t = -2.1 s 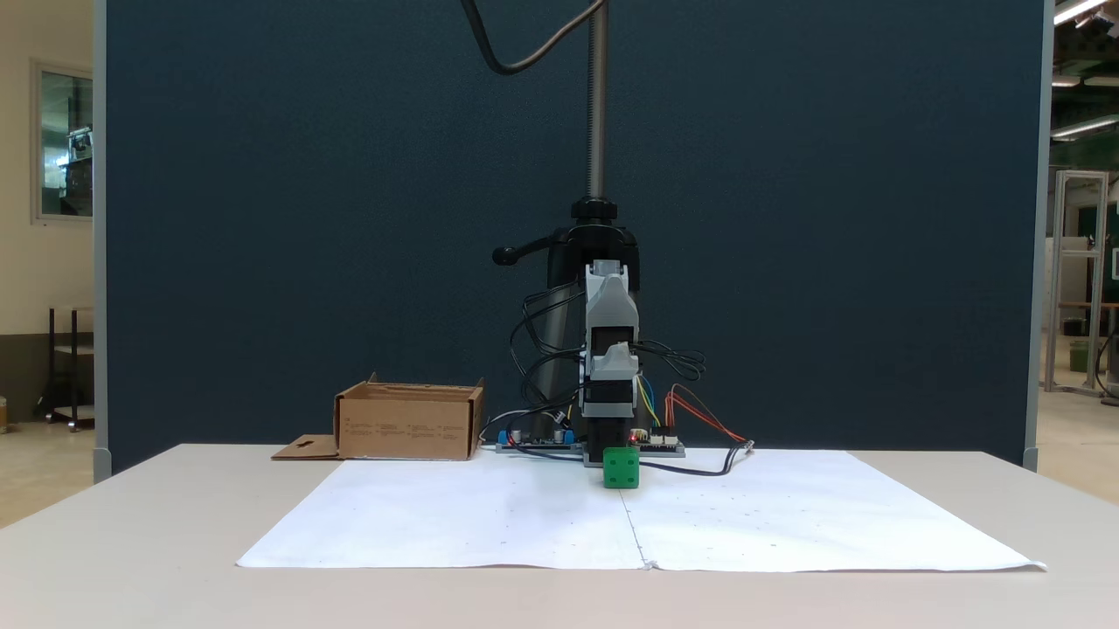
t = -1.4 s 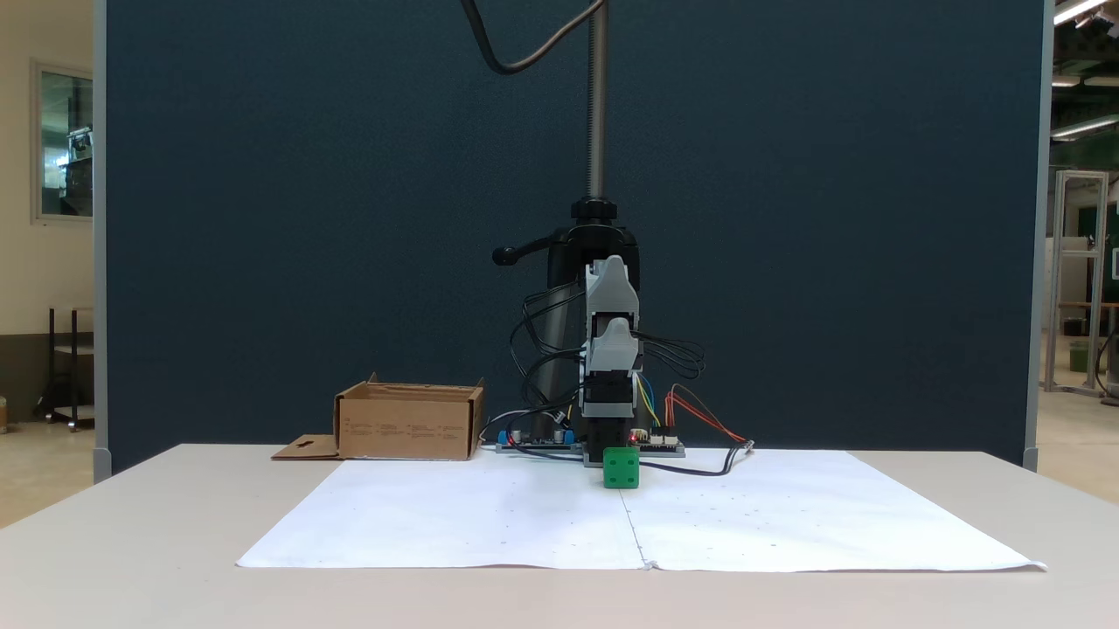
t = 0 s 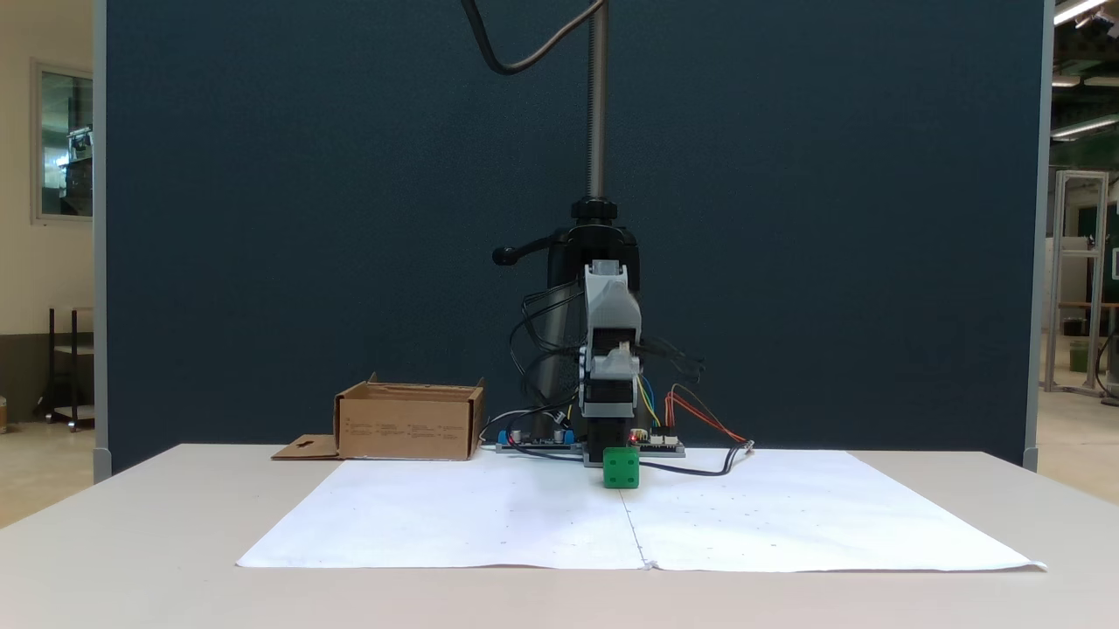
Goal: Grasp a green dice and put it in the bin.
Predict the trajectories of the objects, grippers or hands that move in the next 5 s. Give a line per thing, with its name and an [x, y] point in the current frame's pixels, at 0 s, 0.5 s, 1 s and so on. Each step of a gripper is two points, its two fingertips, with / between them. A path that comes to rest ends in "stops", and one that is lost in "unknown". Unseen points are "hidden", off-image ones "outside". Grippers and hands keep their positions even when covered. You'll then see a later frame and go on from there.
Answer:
gray robot gripper: [621, 287]/[621, 351] [626, 273]/[624, 346] [614, 316]/[612, 381] [606, 369]/[606, 382] [606, 390]/[606, 393] [606, 403]/[606, 405] [608, 418]/[608, 418] [612, 435]/[612, 432] [614, 438]/[614, 435] [614, 447]/[614, 444] [614, 459]/[614, 455]

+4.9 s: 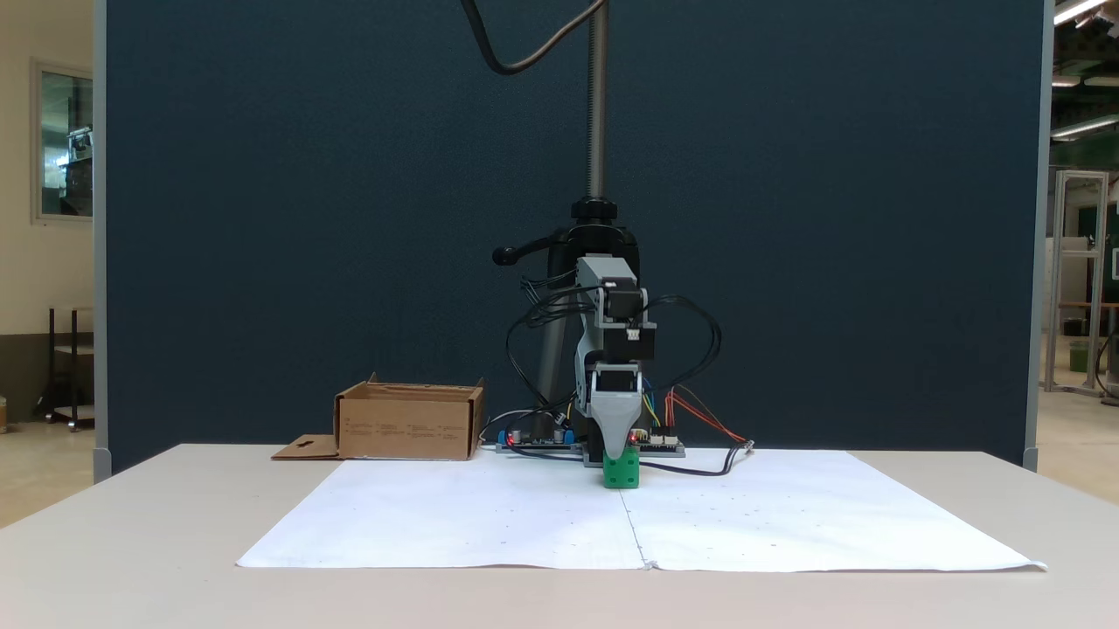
green dice: [621, 467] [621, 467] [621, 467] [621, 466] [621, 465] [558, 386] [446, 347] [418, 360] hidden hidden hidden
gray robot gripper: [614, 456]/[614, 453] [615, 472]/[614, 467] [614, 482]/[614, 474] [612, 487]/[614, 477] [612, 484]/[614, 477] [538, 397]/[554, 403] [419, 349]/[453, 366] [391, 362]/[432, 376] [383, 366]/[428, 383] [400, 345]/[444, 375] [529, 282]/[548, 339]

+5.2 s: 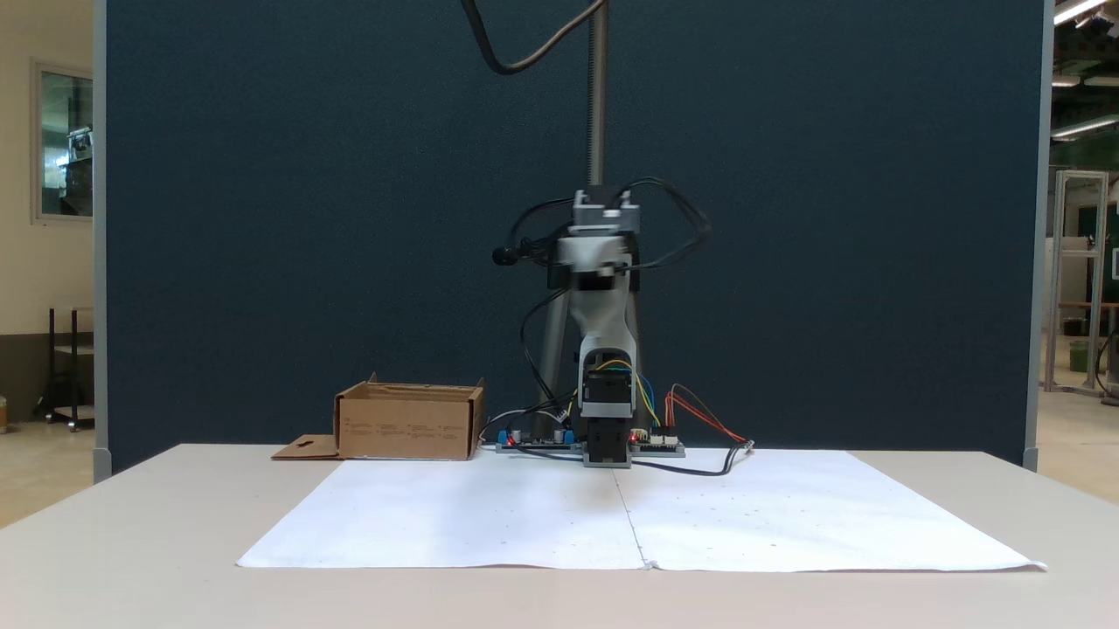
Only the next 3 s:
gray robot gripper: [581, 257]/[589, 325] [619, 294]/[618, 362] [614, 327]/[614, 398] [614, 377]/[612, 452] [615, 349]/[615, 420] [616, 314]/[617, 381] [617, 281]/[619, 344]

